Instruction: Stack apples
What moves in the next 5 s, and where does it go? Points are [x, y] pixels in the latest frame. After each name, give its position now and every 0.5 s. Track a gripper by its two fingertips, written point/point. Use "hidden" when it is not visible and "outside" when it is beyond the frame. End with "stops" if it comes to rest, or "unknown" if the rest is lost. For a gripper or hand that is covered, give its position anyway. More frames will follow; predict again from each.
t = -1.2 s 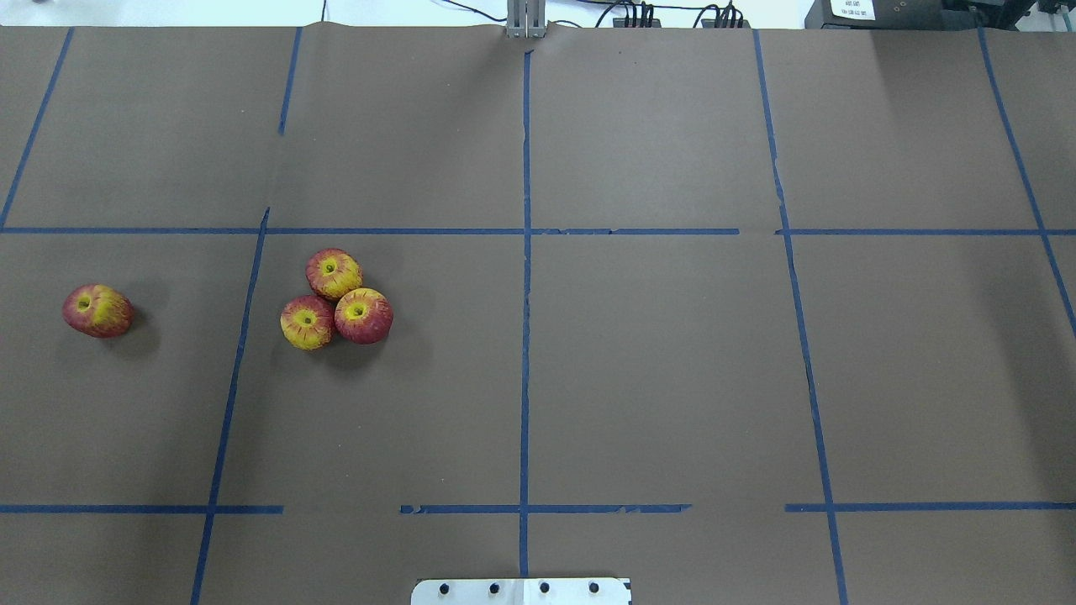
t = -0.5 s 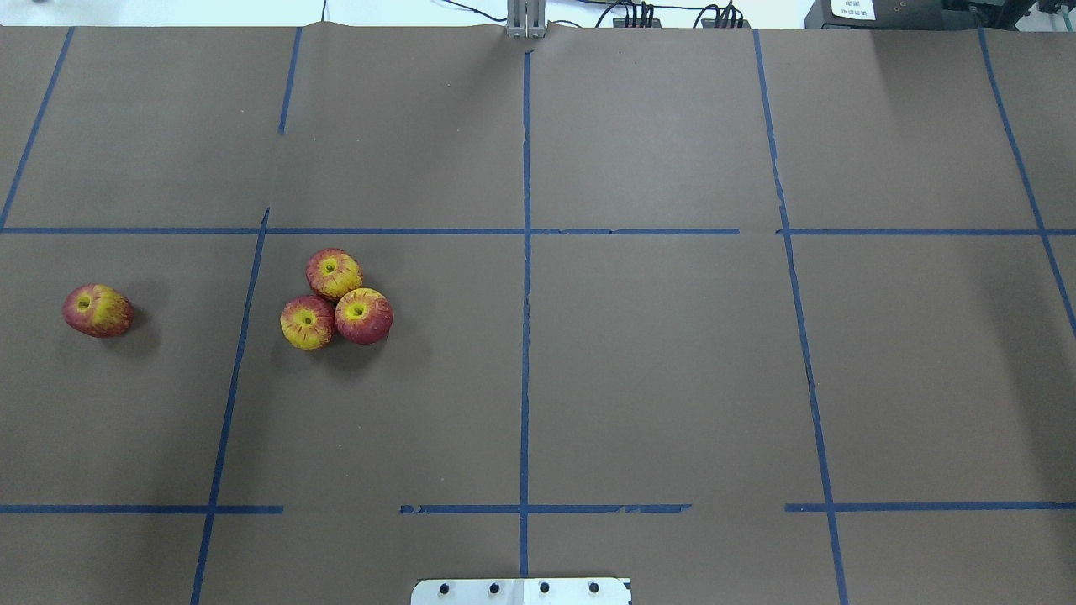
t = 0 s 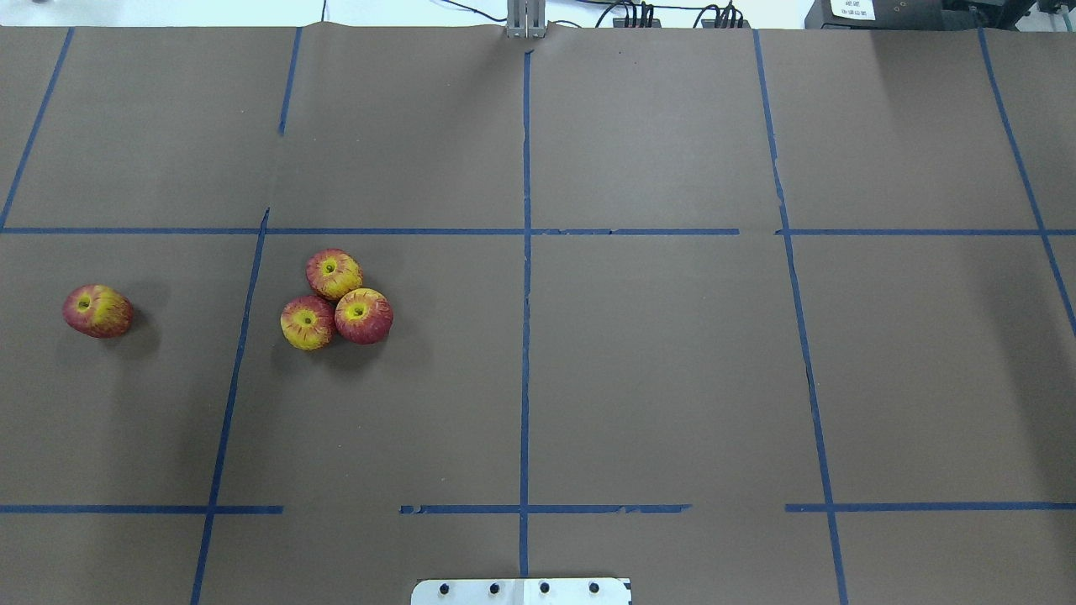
red-yellow apple: [97, 311] [97, 311] [97, 311] [97, 311] [97, 311] [97, 311] [103, 308] [145, 278] [206, 275] [267, 277] [303, 279]
robot's left gripper: outside outside/[56, 259] [44, 276]/[103, 279] [57, 290]/[116, 293] [62, 302]/[121, 306] [68, 307]/[124, 312] [85, 305]/[130, 309] [135, 268]/[185, 268] [221, 245]/[272, 235] [270, 278]/[320, 265] [280, 288]/[330, 274]

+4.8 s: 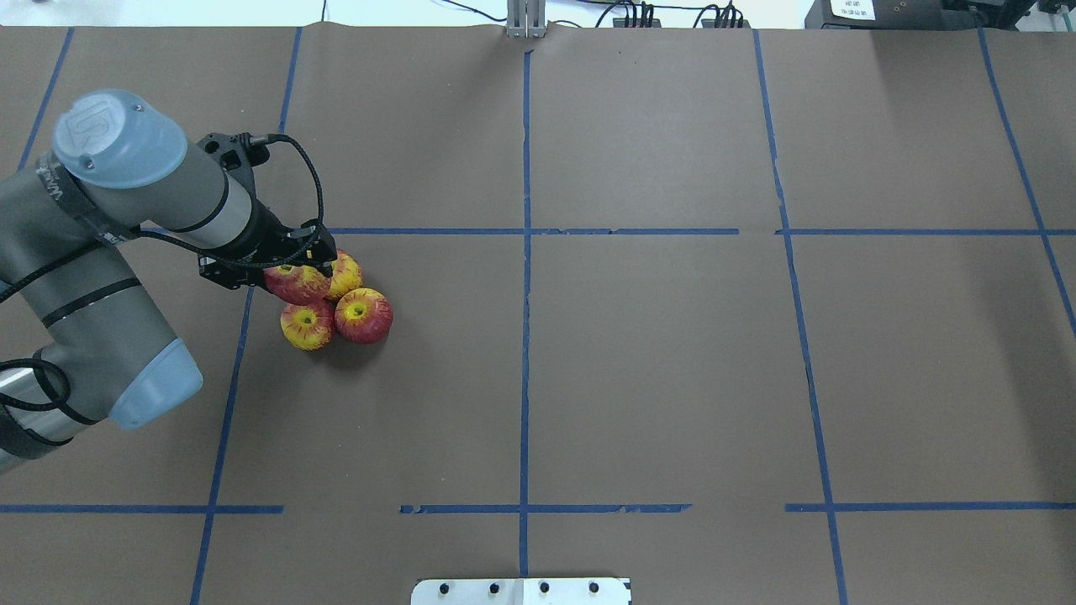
robot's left gripper: [277, 285]/[326, 272] [287, 289]/[336, 274] [294, 290]/[343, 276] [294, 291]/[343, 277] [288, 291]/[346, 274] [285, 289]/[349, 270] [232, 209]/[299, 188] [15, 146]/[94, 150] outside outside outside

